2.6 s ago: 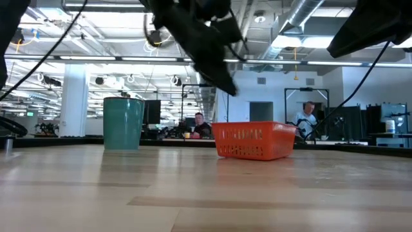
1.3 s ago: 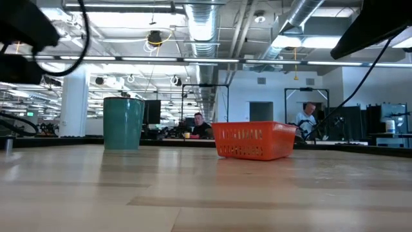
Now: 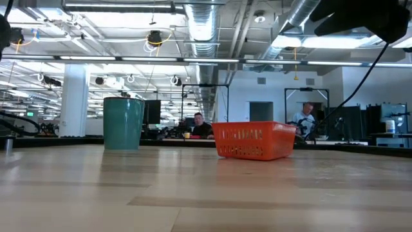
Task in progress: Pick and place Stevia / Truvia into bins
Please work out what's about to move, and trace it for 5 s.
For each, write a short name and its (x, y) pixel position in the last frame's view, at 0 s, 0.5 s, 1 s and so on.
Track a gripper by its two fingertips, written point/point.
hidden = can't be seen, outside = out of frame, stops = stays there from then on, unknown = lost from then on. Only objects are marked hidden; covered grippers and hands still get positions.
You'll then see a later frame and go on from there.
white and green sweetener packet: hidden hidden hidden hidden hidden hidden (96, 97) (210, 71) hidden hidden hidden
robot's left gripper: outside outside outside outside outside outside (123, 97)/(123, 97) (234, 51)/(234, 51) (245, 88)/(245, 88) (238, 78)/(236, 73) (42, 60)/(24, 47)
robot's right gripper: (312, 22)/(316, 34) (306, 34)/(311, 45) (304, 38)/(309, 48) (304, 38)/(309, 48) (304, 38)/(309, 48) (303, 36)/(308, 47) (289, 28)/(295, 39) (277, 30)/(284, 38) (273, 32)/(281, 40) stops

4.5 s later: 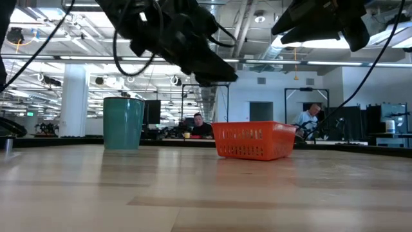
robot's left gripper: (238, 78)/(236, 73) (42, 60)/(24, 47) outside outside outside outside outside outside outside outside (176, 32)/(176, 32)

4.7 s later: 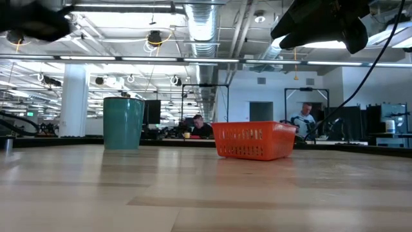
pale sweetener packet: hidden (209, 37) (229, 74) hidden hidden hidden hidden hidden hidden hidden hidden
robot's left gripper: outside (209, 34)/(209, 34) (236, 86)/(236, 86) (241, 87)/(238, 84) (215, 54)/(212, 42) (139, 16)/(136, 9) outside outside outside outside outside
robot's right gripper: (273, 37)/(280, 46) (273, 37)/(280, 46) (272, 39)/(278, 46) (272, 39)/(279, 47) (272, 40)/(279, 47) (270, 46)/(277, 53) stops

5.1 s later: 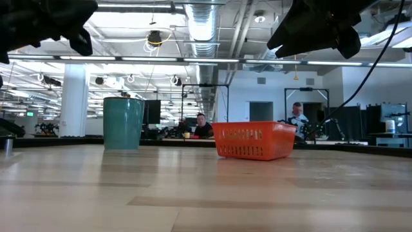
robot's left gripper: (96, 2)/(96, 2) (104, 31)/(104, 31) (103, 49)/(103, 49) stops
robot's right gripper: (269, 48)/(276, 55) (269, 52)/(269, 52) outside outside outside outside outside (327, 11)/(327, 11) (318, 54)/(318, 54) (319, 70)/(319, 70) (319, 70)/(319, 70)

